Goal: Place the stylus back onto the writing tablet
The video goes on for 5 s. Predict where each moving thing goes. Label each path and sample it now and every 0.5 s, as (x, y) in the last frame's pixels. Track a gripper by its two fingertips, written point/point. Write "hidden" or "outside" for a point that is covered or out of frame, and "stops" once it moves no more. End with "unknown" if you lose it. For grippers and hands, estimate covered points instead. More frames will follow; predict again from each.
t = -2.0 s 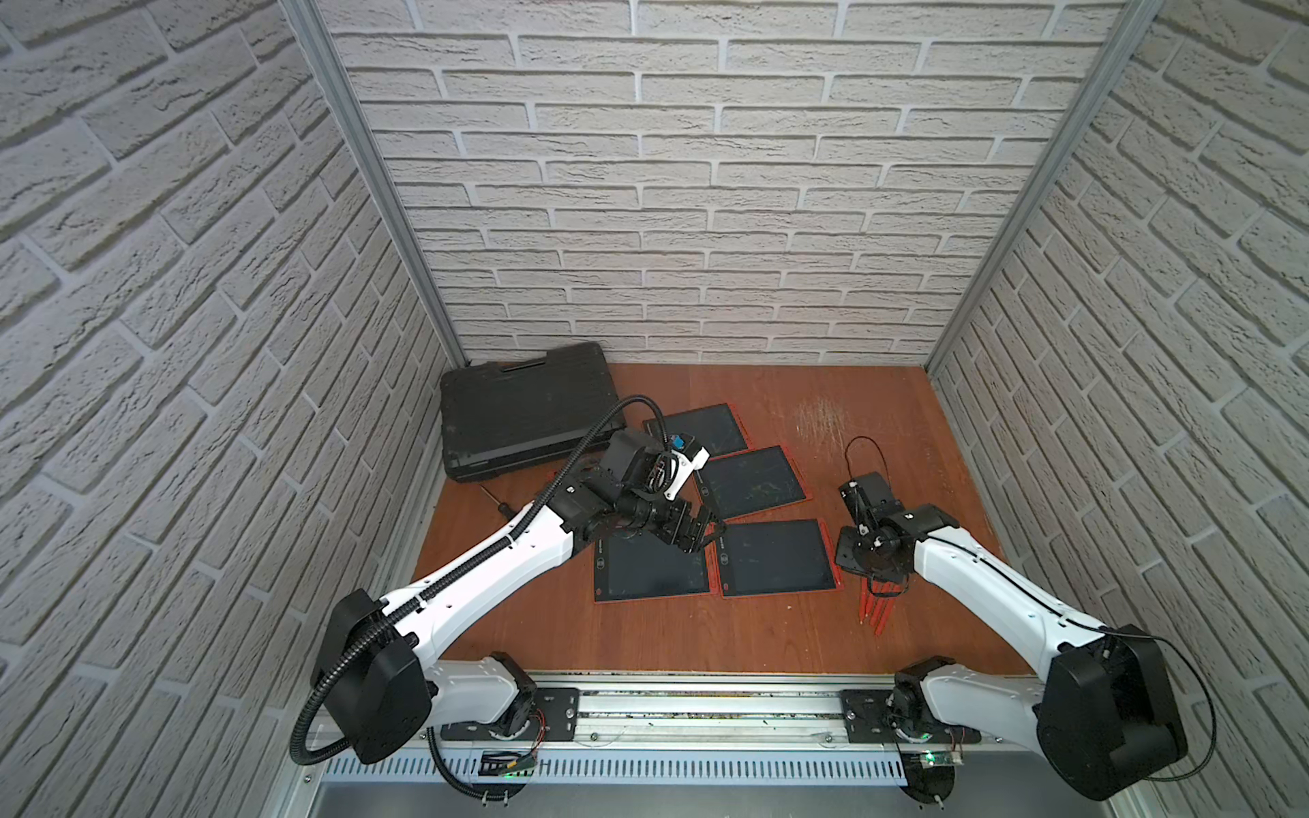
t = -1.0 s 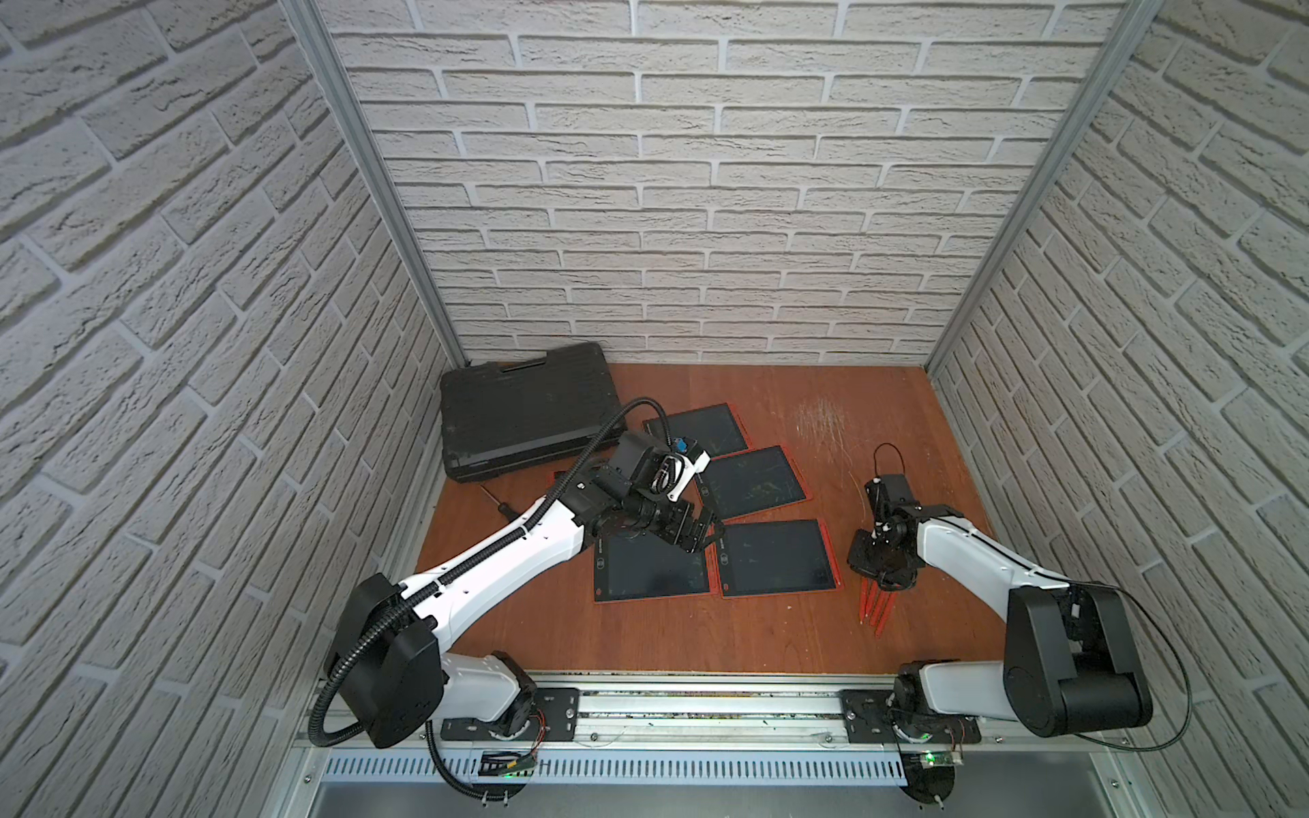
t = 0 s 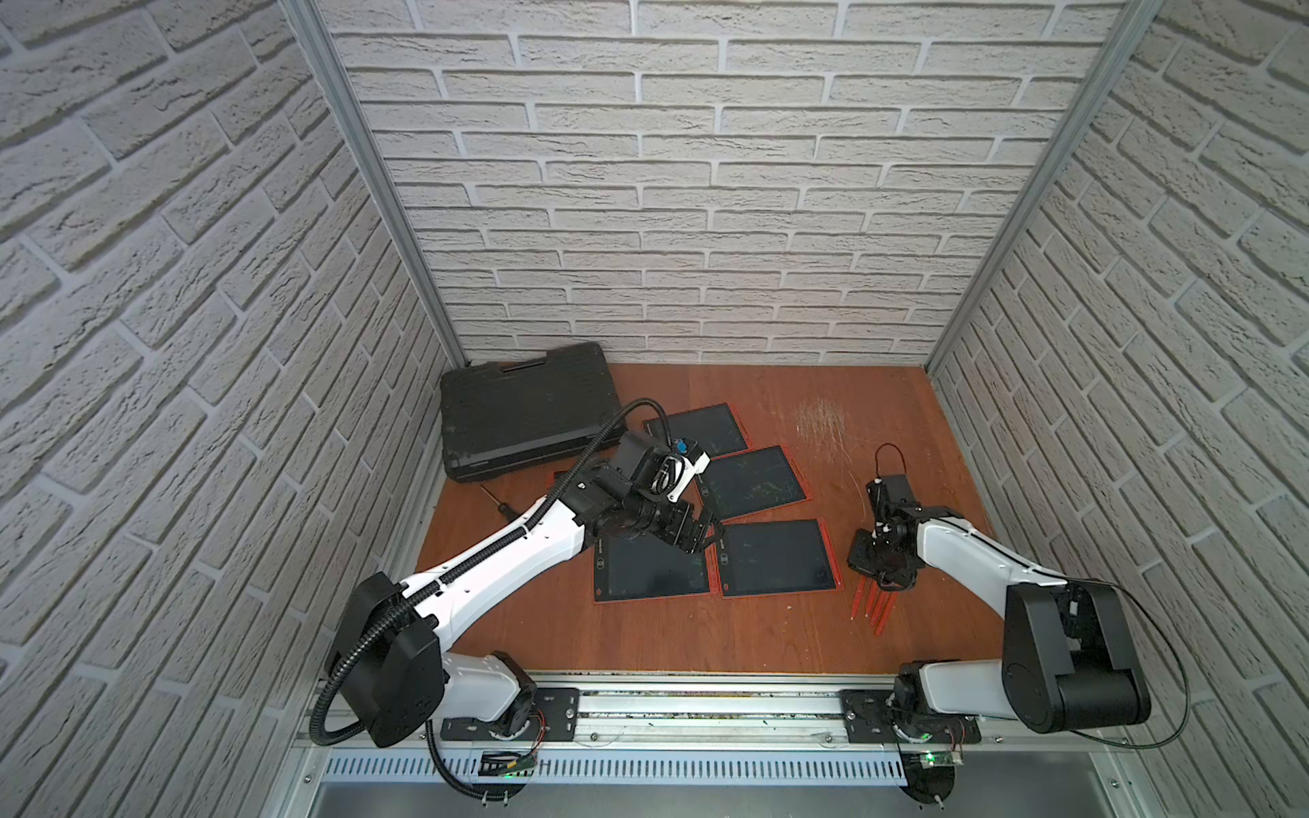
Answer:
red stylus: (859, 597) (854, 589) (837, 572) (803, 539) (779, 522) (761, 516) (744, 510) (741, 511) stops
robot's left gripper: (684, 512)/(723, 533) (684, 512)/(723, 533) (685, 515)/(723, 534) (712, 512)/(745, 524) (731, 500)/(756, 505) (744, 503)/(761, 505) (745, 503)/(757, 505) (744, 502)/(754, 504) (735, 500)/(747, 502) stops
robot's right gripper: (862, 570)/(867, 572) (862, 561)/(866, 564) (847, 544)/(851, 546) (806, 507)/(810, 509) (774, 475)/(778, 476) (752, 470)/(755, 471) (742, 472)/(745, 473) (742, 473)/(744, 474) (740, 476)/(743, 476) (736, 479)/(739, 480) (730, 481)/(733, 482)

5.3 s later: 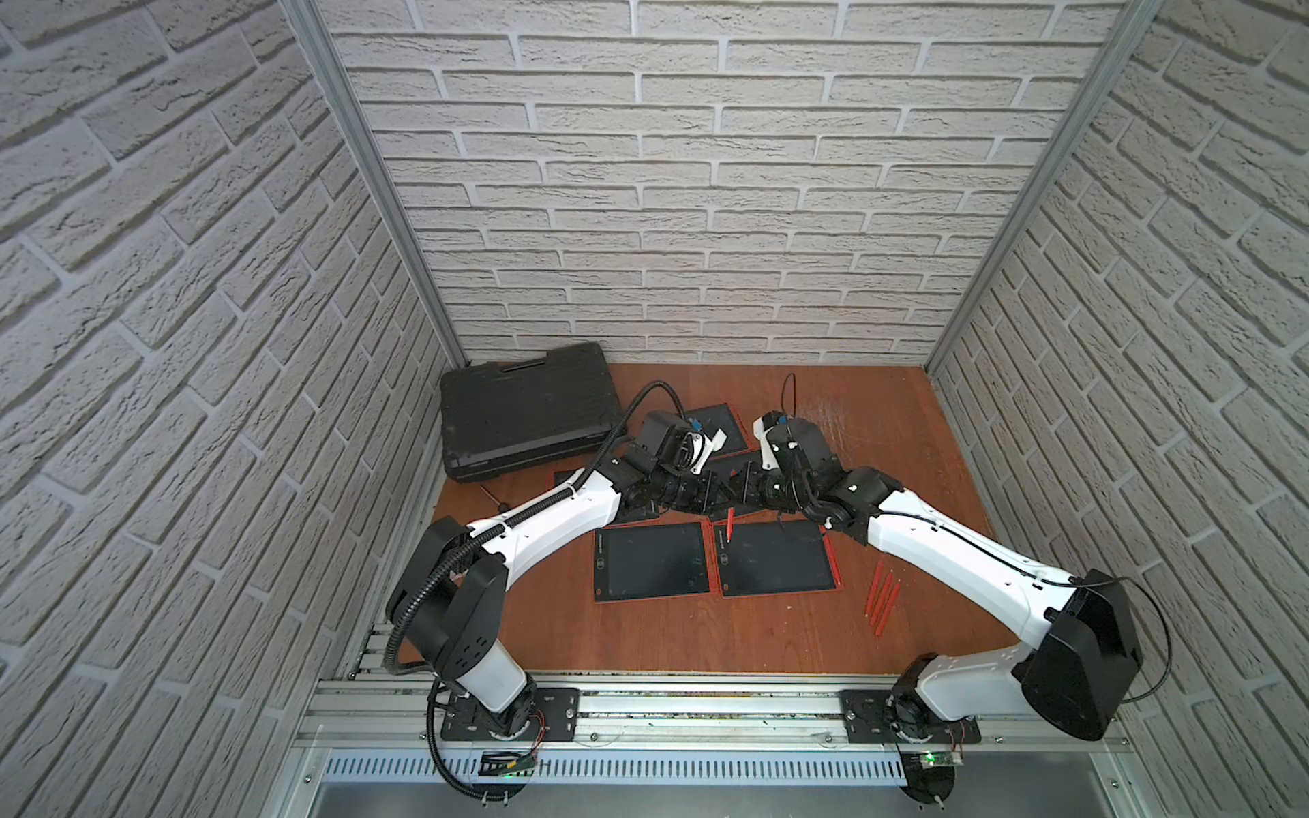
red stylus: (730, 517) (727, 517) (715, 530) (708, 543) (710, 554) stops
robot's left gripper: (733, 503)/(736, 503) (731, 499)/(732, 499) (718, 502)/(720, 502) (700, 523)/(703, 523) (707, 537)/(709, 537) (710, 540)/(712, 539) (710, 547)/(713, 547) (707, 549)/(709, 548) (704, 549)/(710, 547) (705, 549)/(709, 548) (698, 545)/(699, 545)
robot's right gripper: (730, 482)/(733, 482) (726, 481)/(735, 483) (743, 502)/(769, 500) (766, 553)/(797, 547) (778, 564)/(811, 558) (779, 567)/(811, 561) stops

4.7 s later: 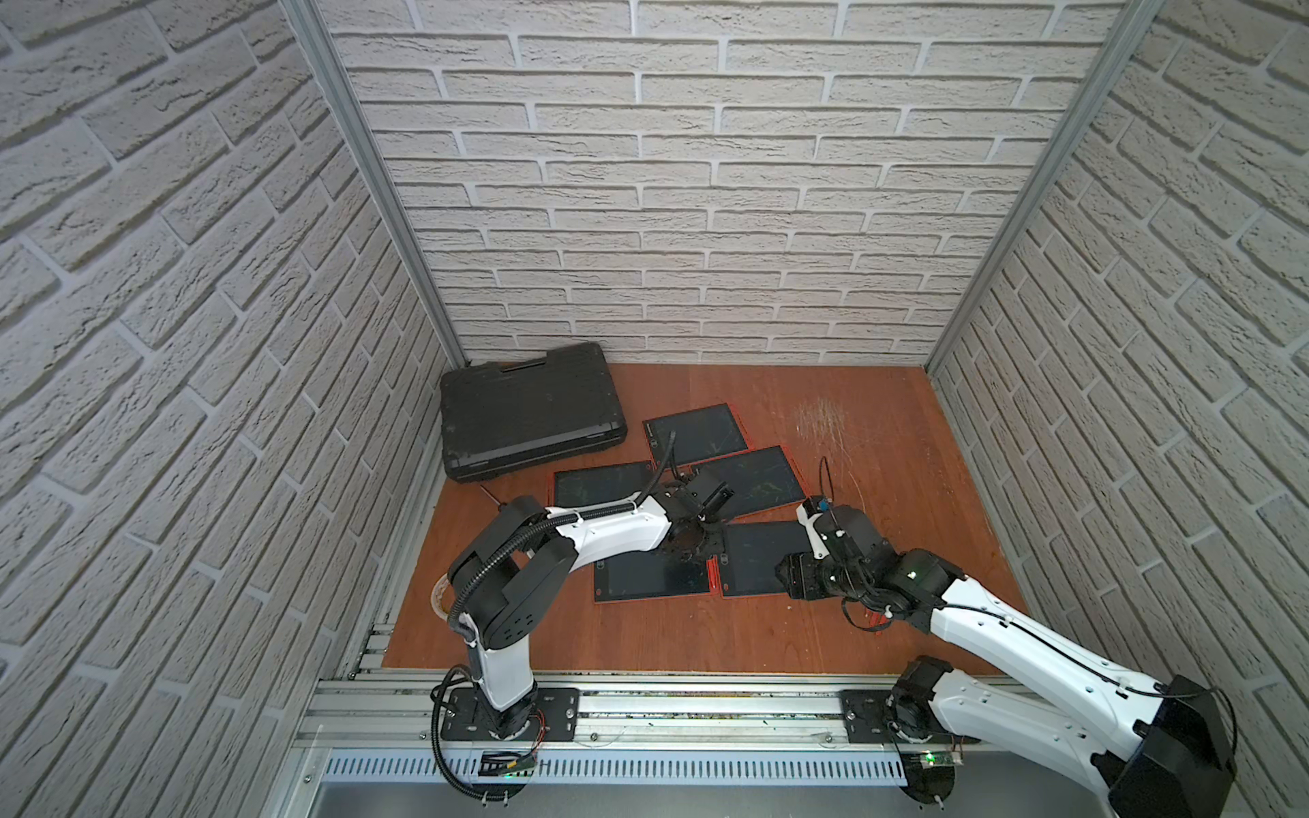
robot's left gripper: (704, 549)/(707, 548) (700, 546)/(701, 546) (709, 552)/(710, 552) (709, 552)/(710, 552) (709, 553)/(710, 553) (709, 553)/(711, 554) (709, 554)/(710, 554) (704, 523)/(705, 523) (704, 479)/(719, 481) (692, 459)/(730, 465) (677, 442)/(719, 451)
robot's right gripper: (775, 572)/(807, 567) (772, 572)/(802, 567) (772, 571)/(803, 566) (773, 572)/(803, 567) (772, 572)/(803, 567) (773, 572)/(803, 568) (773, 573)/(804, 569) (769, 570)/(798, 567) (747, 581)/(776, 579) (701, 609)/(740, 602) (665, 608)/(708, 602)

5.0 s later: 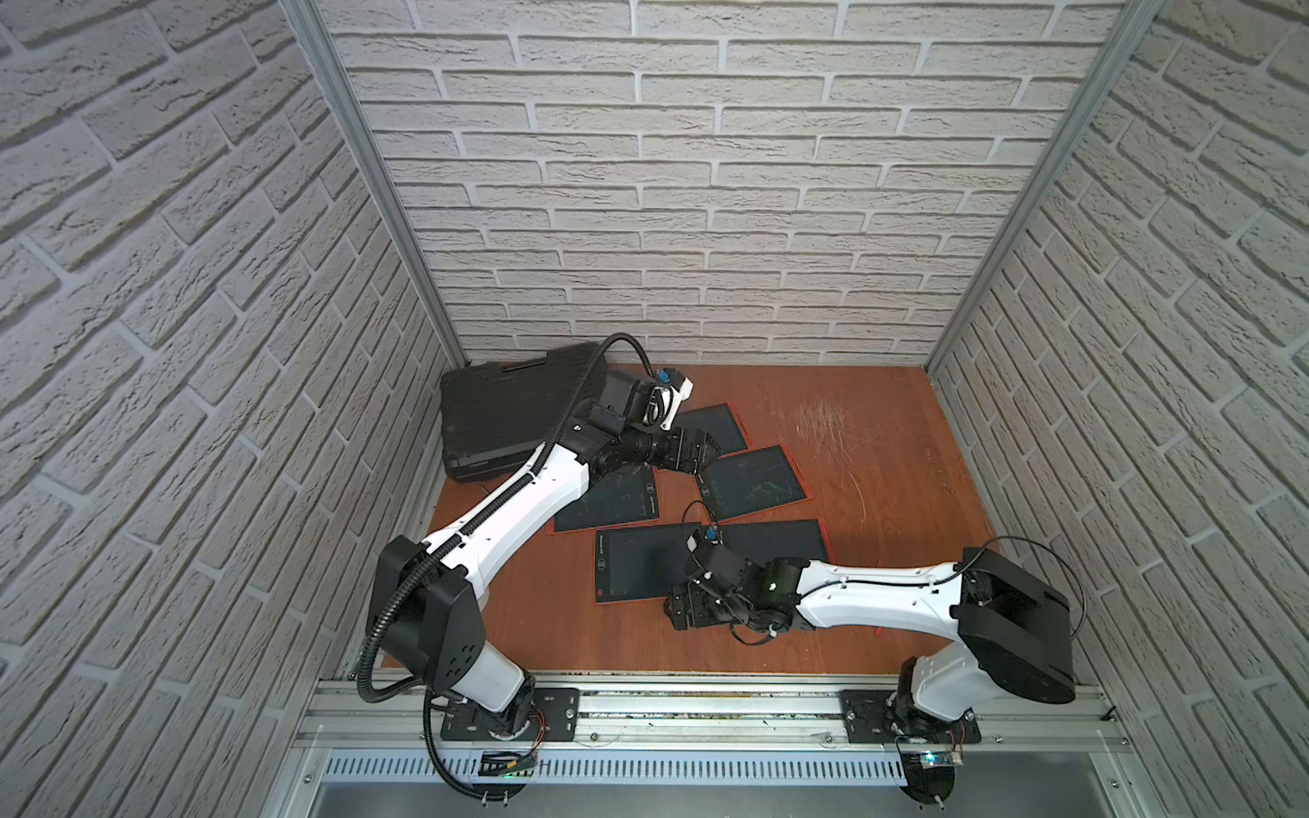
red-edged black writing tablet: (777, 556) (777, 556) (781, 554) (803, 541) (825, 530) (846, 521) (867, 515) (886, 511) stops
robot's right gripper: (665, 608)/(708, 602) (670, 607)/(714, 604) (682, 593)/(726, 595) (711, 574)/(754, 580) (736, 554)/(778, 562) (757, 537)/(798, 546) (779, 520)/(818, 531) (796, 501)/(834, 515) (803, 499)/(842, 512) (872, 516)/(896, 535) (913, 556)/(914, 557)

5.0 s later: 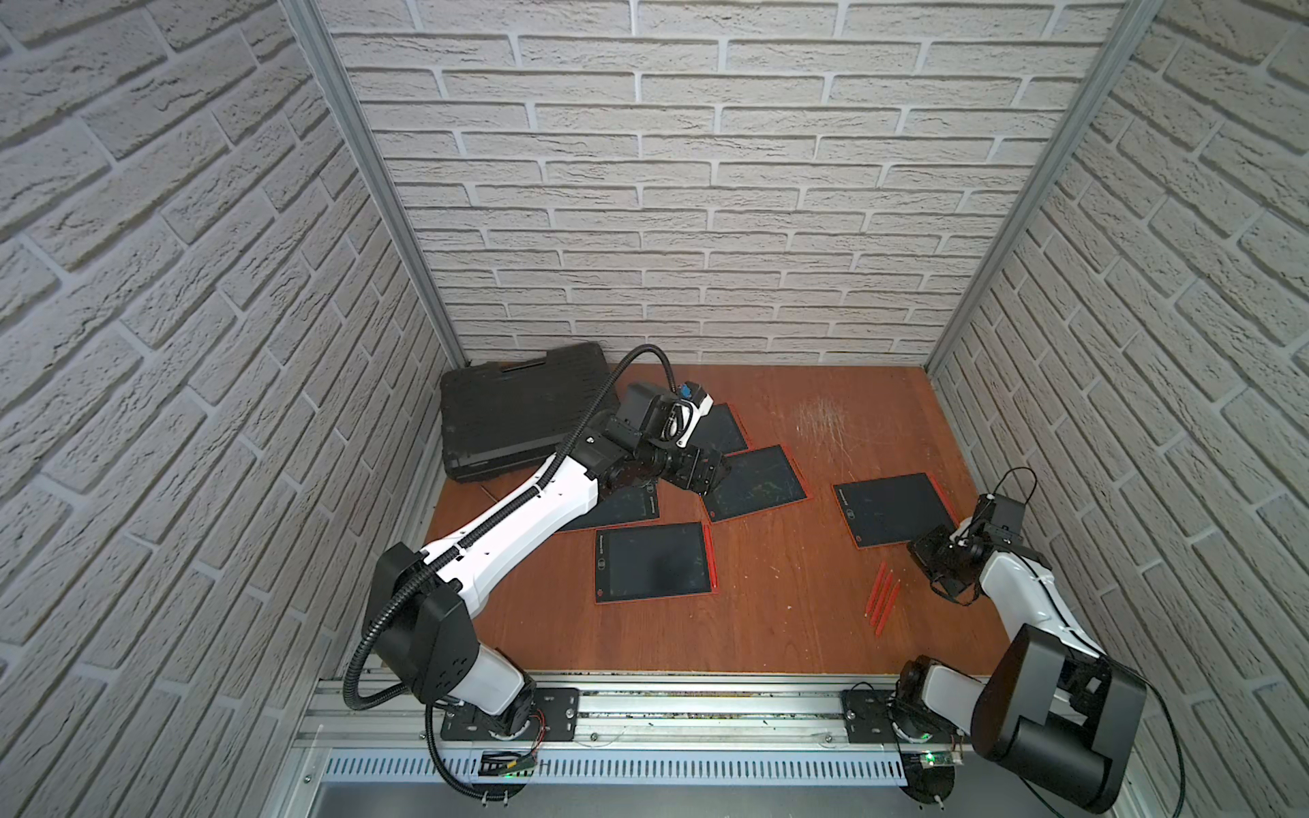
red-edged black writing tablet: (894, 509) (894, 509) (894, 508) (891, 499) (883, 484) (876, 468) (874, 459) (869, 444) (869, 431) stops
robot's right gripper: (913, 556)/(914, 557) (912, 563)/(913, 564) (913, 546)/(914, 547) (909, 530)/(910, 531) (901, 517)/(902, 517) (886, 501)/(886, 501) (883, 490)/(884, 491) (877, 474)/(877, 475) (876, 459)/(877, 460) (877, 450)/(878, 450) (870, 468)/(871, 469)

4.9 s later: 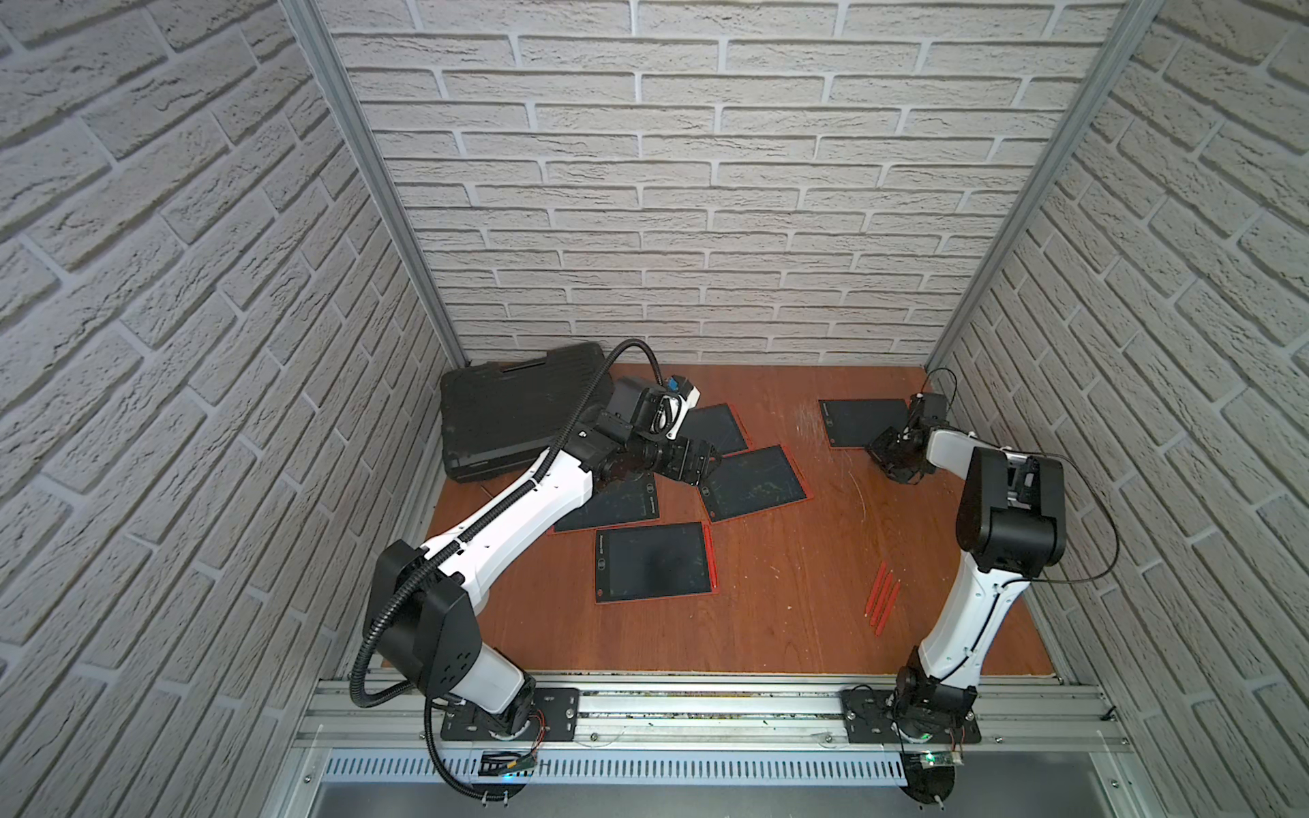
red stylus: (710, 554) (710, 554) (710, 554) (710, 554) (710, 554) (710, 554) (756, 557) (797, 571) (805, 572) stops
red-edged black writing tablet: (654, 560) (654, 560) (654, 560) (654, 560) (654, 560) (654, 560) (702, 558) (740, 566) (748, 566) stops
red-edged writing tablet with green scribbles: (751, 483) (751, 483) (751, 483) (751, 483) (751, 483) (751, 483) (773, 476) stops
robot's left gripper: (676, 445)/(719, 460) (666, 443)/(709, 457) (631, 421)/(676, 430) (602, 410)/(648, 413) (594, 404)/(638, 404) (595, 406)/(639, 406) (597, 407)/(641, 408) (601, 409)/(645, 410) stops
robot's right gripper: (872, 458)/(873, 459) (832, 493)/(840, 498) (732, 551)/(747, 549) (599, 590)/(619, 577) (566, 595)/(587, 582) (567, 580)/(587, 570) (618, 560)/(638, 554) (665, 560)/(685, 554) (681, 546)/(701, 541) (654, 595)/(676, 585) (691, 598)/(711, 589)

